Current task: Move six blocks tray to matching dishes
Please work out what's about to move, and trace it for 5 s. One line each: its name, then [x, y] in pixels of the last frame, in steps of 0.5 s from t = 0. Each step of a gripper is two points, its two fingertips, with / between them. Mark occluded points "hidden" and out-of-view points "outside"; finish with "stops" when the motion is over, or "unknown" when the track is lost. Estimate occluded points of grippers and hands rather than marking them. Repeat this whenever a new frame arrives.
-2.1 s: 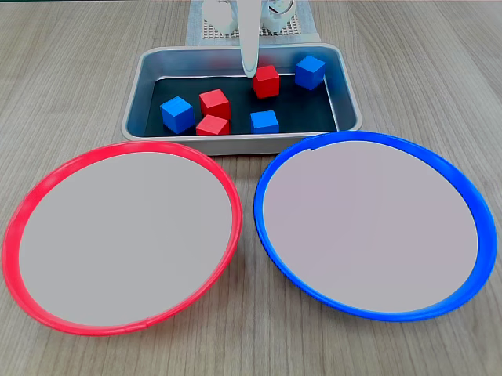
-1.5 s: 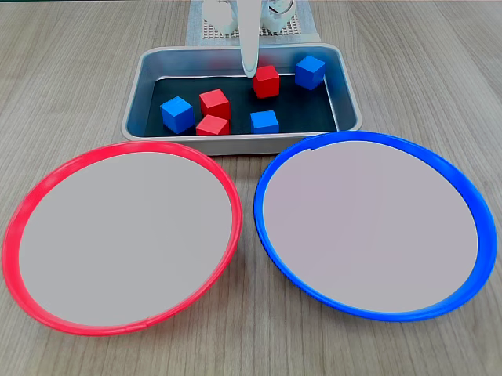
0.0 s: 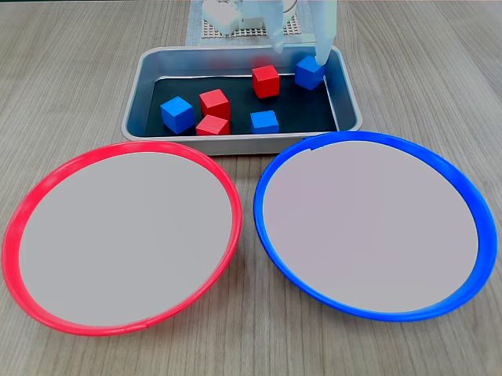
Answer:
blue cube: [310, 73] [293, 74] [302, 63] [330, 107] [362, 228] [347, 233] stops
blue cube: [265, 125] [265, 125] [265, 125] [265, 125] [265, 125] [266, 125] [282, 116] [340, 75] [375, 193] [388, 240] [388, 240]
red cube: [266, 81] [266, 81] [261, 83] [254, 86] [254, 86] [254, 86] [254, 86] [254, 86] [254, 86] [254, 86] [249, 83]
white robot gripper: [279, 52]/[321, 64] [282, 63]/[318, 76] [288, 54]/[320, 64] [310, 77]/[351, 86] [315, 146]/[366, 153] [243, 101]/[285, 104] [264, 120]/[307, 118] [321, 78]/[361, 78] [301, 83]/[322, 83] [245, 67]/[272, 79] [225, 66]/[253, 85]

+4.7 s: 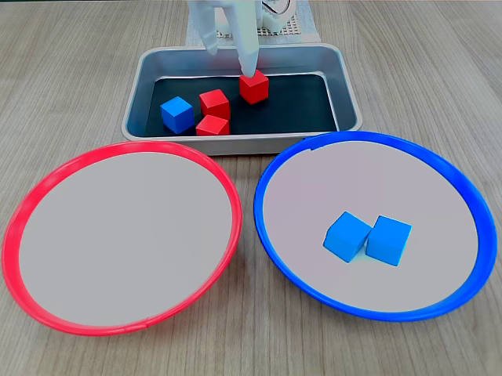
red cube: [254, 86] [246, 81] [191, 126] [138, 214] [117, 260] [117, 260] [117, 260] [117, 260] [118, 263] stops
red cube: [215, 106] [215, 106] [215, 106] [215, 106] [215, 106] [215, 106] [205, 112] [180, 128] [136, 192] [114, 230] [114, 230]
white robot gripper: [213, 54]/[249, 76] [234, 74]/[256, 91] [182, 117]/[197, 137] [152, 125]/[164, 140] [179, 98]/[204, 112] [198, 90]/[230, 106] [187, 104]/[213, 121] [166, 122]/[180, 142] [151, 135]/[161, 150] [168, 112]/[200, 126] [187, 101]/[226, 114]

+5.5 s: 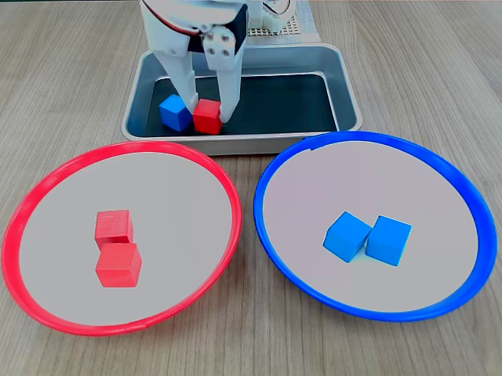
red cube: [208, 117] [182, 125] [159, 234] [164, 259] stops
blue cube: [176, 113] [176, 113] [176, 113] [176, 113] [176, 112] [187, 93] [243, 98] [348, 176] [364, 207] [362, 214] [362, 214]
white robot gripper: [194, 112]/[224, 121] [170, 101]/[190, 124] [159, 128]/[160, 146] [180, 64]/[166, 76] [182, 81]/[155, 104] [187, 81]/[174, 101] [232, 83]/[243, 98] [319, 146]/[376, 158] [301, 80]/[328, 86] [263, 61]/[266, 64] [249, 72]/[249, 75]

